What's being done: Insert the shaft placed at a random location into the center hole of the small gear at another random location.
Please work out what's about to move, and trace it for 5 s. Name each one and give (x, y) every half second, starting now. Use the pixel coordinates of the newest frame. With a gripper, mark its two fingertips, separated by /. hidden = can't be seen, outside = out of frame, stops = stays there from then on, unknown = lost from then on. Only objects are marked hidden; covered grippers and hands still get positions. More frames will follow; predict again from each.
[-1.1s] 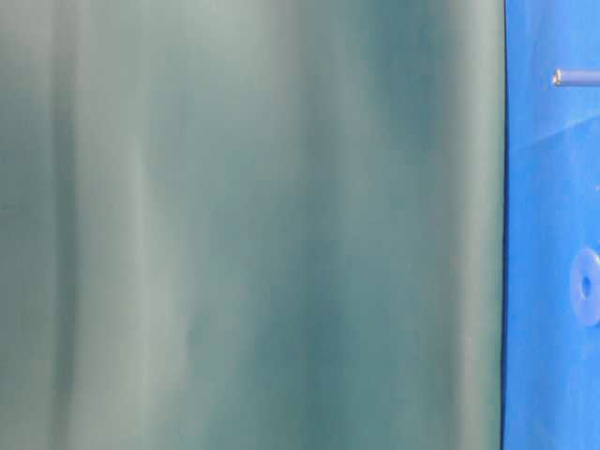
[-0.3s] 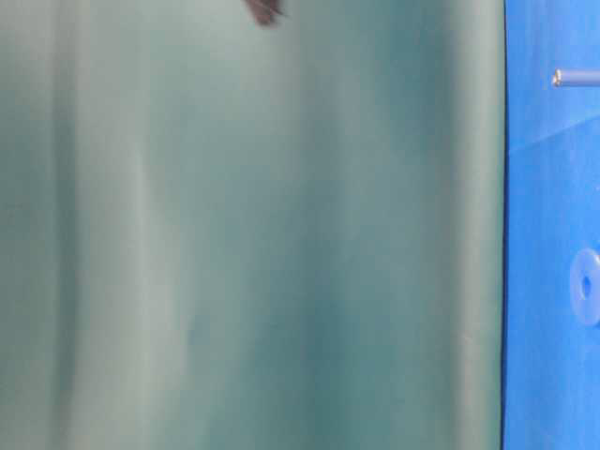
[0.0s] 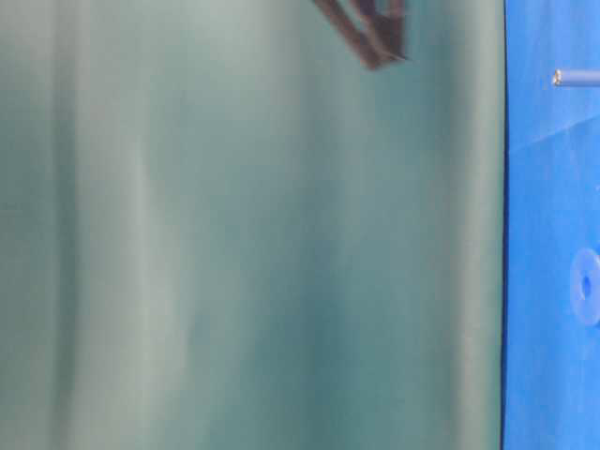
light blue shaft: (594, 78) (594, 78) (594, 78) (594, 78) (552, 89) (530, 149) (508, 210) (485, 272) (500, 286) (545, 292) (525, 291)
black robot gripper: (397, 62)/(374, 67) (531, 83)/(497, 81) (568, 96)/(534, 89) (565, 89)/(554, 89) (523, 99)/(514, 97) (501, 160)/(492, 157) (478, 222)/(471, 218) (456, 284)/(450, 279) (470, 299)/(462, 294) (515, 308)/(507, 304) (493, 305)/(486, 300)

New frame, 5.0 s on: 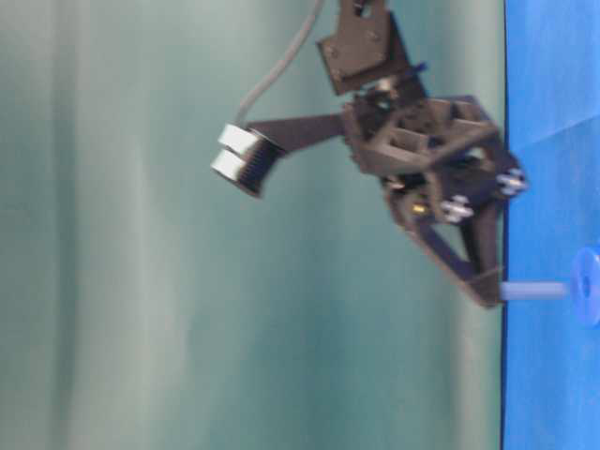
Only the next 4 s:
light blue shaft: (525, 291) (533, 286) (543, 284) (527, 286) (504, 288) (562, 286) hidden hidden hidden
black robot gripper: (493, 305)/(486, 300) (502, 302)/(494, 297) (512, 302)/(504, 297) (496, 303)/(488, 299) (474, 302)/(467, 298) (533, 300)/(525, 295) (571, 297)/(562, 292) (581, 303)/(573, 298) (586, 312)/(577, 307)

